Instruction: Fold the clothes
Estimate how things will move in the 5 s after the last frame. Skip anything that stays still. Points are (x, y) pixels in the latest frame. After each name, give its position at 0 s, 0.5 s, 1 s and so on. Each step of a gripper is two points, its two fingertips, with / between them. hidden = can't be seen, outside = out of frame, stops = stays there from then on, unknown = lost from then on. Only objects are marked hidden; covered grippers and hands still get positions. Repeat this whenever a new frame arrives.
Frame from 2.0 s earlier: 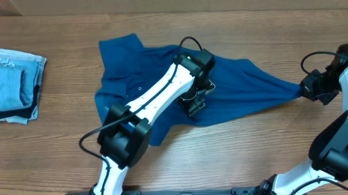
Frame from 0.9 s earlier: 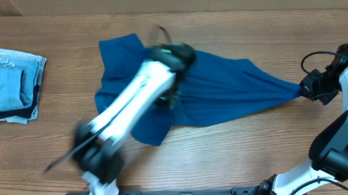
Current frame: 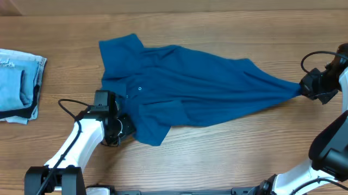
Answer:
blue polo shirt: (177, 89) (177, 89) (176, 93) (175, 100) (176, 101) (176, 101) (176, 101) (176, 102) (175, 103) (171, 106) (178, 102)
robot's left gripper: (125, 136)/(136, 129) (124, 136)/(133, 130) (120, 149)/(120, 149) (98, 157)/(98, 156) (94, 122)/(97, 119) (133, 98)/(139, 97) (152, 116)/(155, 116) stops
robot's right gripper: (302, 93)/(302, 93) (302, 93)/(302, 93) (302, 93)/(302, 93) (311, 99)/(313, 101) (261, 53)/(270, 57) (237, 59)/(246, 62) (239, 81)/(244, 83) (255, 53)/(261, 56) (230, 69)/(236, 72) (205, 90)/(208, 90) (247, 61)/(249, 61)

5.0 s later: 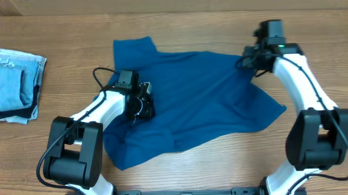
blue polo shirt: (178, 102) (178, 102) (175, 103) (169, 106) (168, 108) (168, 108) (174, 103) (180, 98) (178, 99) (177, 99) (171, 96)
robot's left gripper: (151, 115)/(154, 115) (151, 115)/(154, 115) (151, 115)/(154, 115) (151, 114)/(154, 114) (151, 115)/(154, 114) (151, 114)/(154, 114) (151, 114)/(154, 114) (151, 114)/(154, 114) (146, 48)/(155, 49) (149, 71)/(155, 71) (117, 66)/(120, 65)
robot's right gripper: (247, 61)/(249, 61) (245, 50)/(262, 55) (234, 71)/(234, 71) (204, 91)/(205, 91) (209, 84)/(218, 84) (199, 89)/(212, 88) (214, 61)/(214, 60) (235, 36)/(249, 36) (231, 67)/(242, 74) (231, 68)/(242, 75) (246, 56)/(247, 56)

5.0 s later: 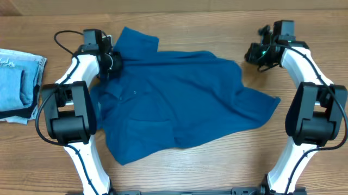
blue polo shirt: (171, 96) (170, 96) (170, 96) (178, 87) (185, 79) (185, 80) (186, 81) (199, 81) (210, 83) stops
robot's left gripper: (117, 66)/(120, 65) (116, 66)/(120, 65) (116, 67)/(120, 65) (118, 67)/(122, 66) (117, 68)/(124, 66) (111, 43)/(120, 40) (155, 58)/(163, 58) (156, 52)/(167, 55) (167, 120)/(179, 123) (161, 149)/(170, 150) (157, 156)/(163, 157)
robot's right gripper: (246, 56)/(247, 56) (246, 62)/(260, 70) (232, 73)/(233, 74) (255, 23)/(271, 26) (281, 63)/(295, 72) (283, 77)/(286, 79) (290, 99)/(290, 99) (320, 98)/(320, 98) (318, 96)/(318, 96) (316, 95)/(316, 95) (315, 95)/(315, 95)

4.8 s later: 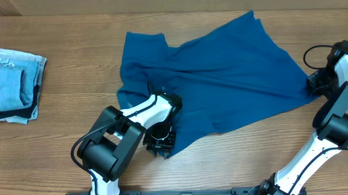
blue polo shirt: (210, 83) (210, 83) (210, 83) (210, 83) (193, 77) (176, 72) (176, 72) (176, 72) (175, 73) (174, 76) (172, 79)
robot's left gripper: (156, 157)/(165, 158) (160, 149)/(163, 149) (146, 112)/(151, 111) (151, 92)/(151, 92) (118, 66)/(119, 66) (94, 51)/(102, 49) (127, 79)/(133, 79) (102, 96)/(117, 94) (119, 125)/(131, 120) (115, 113)/(134, 107) (137, 135)/(137, 135)
robot's right gripper: (315, 95)/(315, 95) (313, 92)/(317, 96) (308, 85)/(321, 100) (295, 45)/(299, 49) (273, 38)/(278, 41) (268, 61)/(277, 66) (256, 90)/(265, 96) (253, 95)/(263, 102) (253, 94)/(256, 96) (251, 105)/(252, 106) (255, 118)/(256, 118)

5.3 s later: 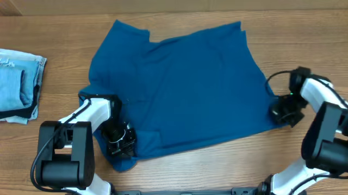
blue polo shirt: (177, 92) (178, 94) (179, 96) (180, 97) (181, 100) stops
robot's left gripper: (135, 160)/(135, 159) (133, 161)/(134, 161) (126, 164)/(150, 154) (120, 92)/(143, 89) (147, 99)/(153, 99) (143, 106)/(150, 105) stops
robot's right gripper: (275, 123)/(275, 123) (298, 114)/(298, 115) (252, 61)/(259, 64) (243, 75)/(249, 77) (261, 89)/(266, 92) (256, 38)/(268, 44) (257, 57)/(267, 64) (257, 65)/(261, 68) (263, 67)/(263, 67) (265, 68)/(269, 70) (263, 66)/(271, 71)

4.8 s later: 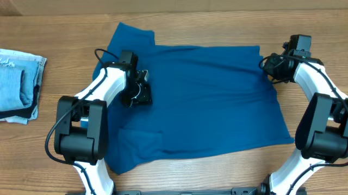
robot's right gripper: (265, 67)/(269, 70) (264, 72)/(264, 72) (264, 79)/(265, 79) (260, 55)/(265, 59) (256, 57)/(261, 61) (258, 57)/(262, 61) (253, 56)/(259, 60) (255, 56)/(255, 56) (262, 73)/(262, 73) (275, 56)/(286, 63) (260, 51)/(270, 57)

